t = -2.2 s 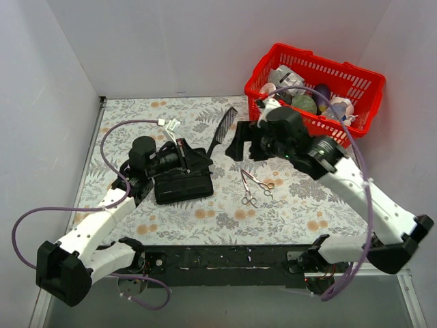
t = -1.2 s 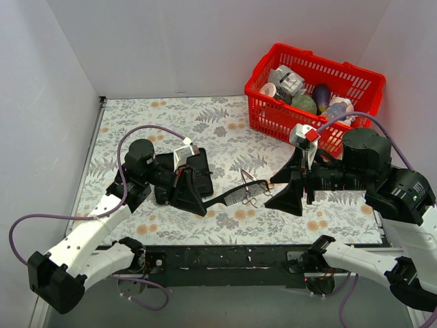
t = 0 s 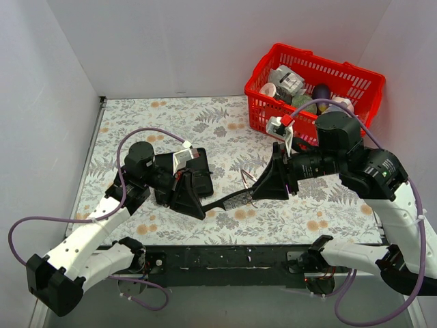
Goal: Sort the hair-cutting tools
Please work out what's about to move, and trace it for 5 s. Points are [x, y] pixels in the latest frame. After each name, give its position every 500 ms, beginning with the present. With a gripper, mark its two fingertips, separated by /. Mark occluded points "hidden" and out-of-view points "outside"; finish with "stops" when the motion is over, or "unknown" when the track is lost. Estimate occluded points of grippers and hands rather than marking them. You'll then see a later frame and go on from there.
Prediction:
black comb: [227, 202] [229, 204] [227, 204] [225, 202] [228, 182] [224, 171] [222, 167] [221, 167] [220, 168] [217, 170] [214, 174]
robot's left gripper: [205, 216]/[204, 216] [205, 217]/[204, 217] [205, 217]/[204, 217] [215, 185]/[218, 194] [175, 163]/[197, 156] [159, 181]/[176, 167] [161, 187]/[177, 172] [158, 187]/[174, 173] stops
robot's right gripper: [251, 195]/[252, 188] [253, 198]/[254, 194] [253, 199]/[253, 199] [249, 197]/[249, 197] [243, 176]/[243, 176] [240, 166]/[240, 166] [235, 161]/[235, 161] [233, 163]/[233, 163] [231, 162]/[231, 162] [227, 170]/[227, 170] [226, 172]/[226, 172]

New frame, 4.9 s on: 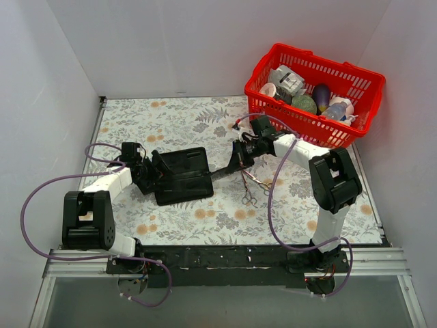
black comb: [214, 174] [212, 174] [206, 175] [200, 176] [196, 176] [193, 176] [192, 176] stops
robot's left gripper: [158, 188]/[174, 173] [158, 188]/[174, 173] [158, 188]/[174, 173] [158, 188]/[174, 173] [158, 188]/[174, 173] [158, 188]/[174, 173] [158, 188]/[174, 173] [151, 184]/[168, 169] [156, 186]/[172, 171] [161, 189]/[177, 175] [163, 180]/[180, 166]
robot's right gripper: [226, 172]/[226, 172] [225, 173]/[225, 173] [222, 172]/[222, 172] [214, 174]/[214, 174] [207, 176]/[207, 176] [202, 177]/[202, 177] [202, 178]/[202, 178] [199, 181]/[199, 181] stops

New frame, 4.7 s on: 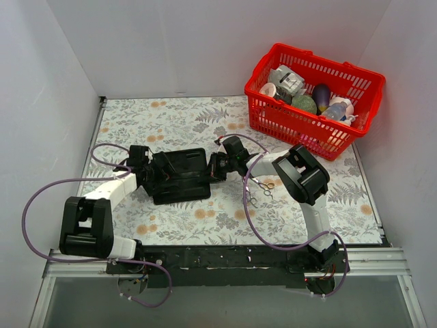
black comb: [189, 177] [189, 177] [189, 177] [189, 177] [189, 177] [189, 177] [189, 177] [189, 177] [189, 177] [188, 178] [197, 189]
open black tool case: [180, 176] [180, 176] [180, 176] [180, 176] [180, 176] [180, 176] [180, 176] [180, 176] [180, 176] [180, 177] [190, 188]
robot's left gripper: [163, 188]/[180, 174] [163, 180]/[180, 166] [163, 185]/[180, 171] [163, 186]/[179, 171] [163, 185]/[179, 171] [163, 186]/[179, 171] [161, 165]/[178, 150] [153, 160]/[171, 145] [152, 164]/[170, 149] [151, 168]/[169, 152] [157, 176]/[174, 161]
robot's right gripper: [199, 181]/[199, 181] [199, 181]/[199, 181] [199, 181]/[199, 181] [196, 180]/[201, 182] [196, 178]/[205, 181] [216, 176]/[227, 178] [205, 147]/[217, 145] [205, 160]/[211, 159] [201, 160]/[203, 160] [193, 166]/[193, 166] [202, 176]/[202, 176]

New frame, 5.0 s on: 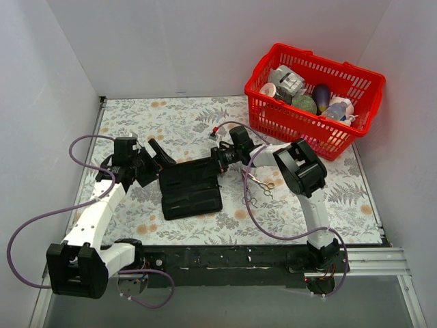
black comb: [198, 189] [200, 197] stops
open black tool case: [190, 189] [192, 197] stops
robot's left gripper: [157, 176]/[174, 161] [167, 182]/[184, 168] [166, 185]/[183, 171] [166, 183]/[183, 169] [167, 183]/[184, 169] [167, 182]/[184, 169] [167, 184]/[184, 171] [167, 186]/[184, 173] [167, 185]/[184, 172] [168, 186]/[185, 173] [169, 180]/[186, 167]
robot's right gripper: [203, 177]/[203, 177] [202, 190]/[205, 188] [206, 172]/[219, 166] [239, 162]/[259, 159] [243, 185]/[259, 185] [241, 189]/[256, 191] [245, 191]/[255, 193] [249, 195]/[251, 195] [248, 196]/[248, 196] [254, 189]/[254, 189] [250, 184]/[251, 183]

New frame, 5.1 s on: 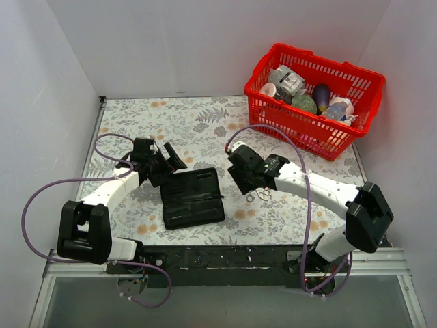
silver scissors: [249, 185] [252, 185] [253, 184] [252, 185] [249, 190] [251, 217] [254, 249] [253, 251] [253, 249] [252, 243] [243, 215]
robot's right gripper: [244, 187]/[255, 180] [242, 189]/[255, 184] [243, 190]/[254, 186] [246, 189]/[255, 187] [248, 196]/[253, 195] [247, 224]/[252, 222] [253, 254]/[259, 252] [250, 257]/[257, 254] [252, 255]/[258, 253] [251, 249]/[256, 247] [247, 223]/[252, 220]

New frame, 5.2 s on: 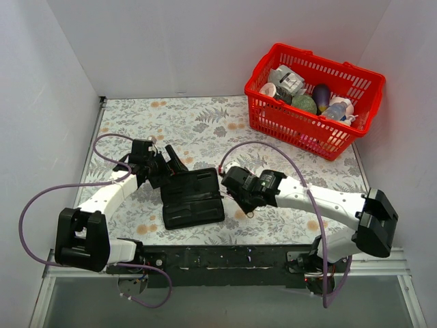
silver scissors: [239, 202] [227, 191] [221, 182] [218, 181] [218, 185] [217, 188] [212, 188] hidden hidden hidden [195, 188]
robot's right gripper: [244, 207]/[248, 203] [235, 193]/[237, 189] [229, 183]/[230, 179] [226, 181]/[228, 177] [228, 186]/[229, 181] [226, 188]/[227, 184] [221, 186]/[222, 181] [215, 185]/[216, 180] [208, 187]/[209, 183] [204, 189]/[204, 184] [196, 190]/[197, 186]

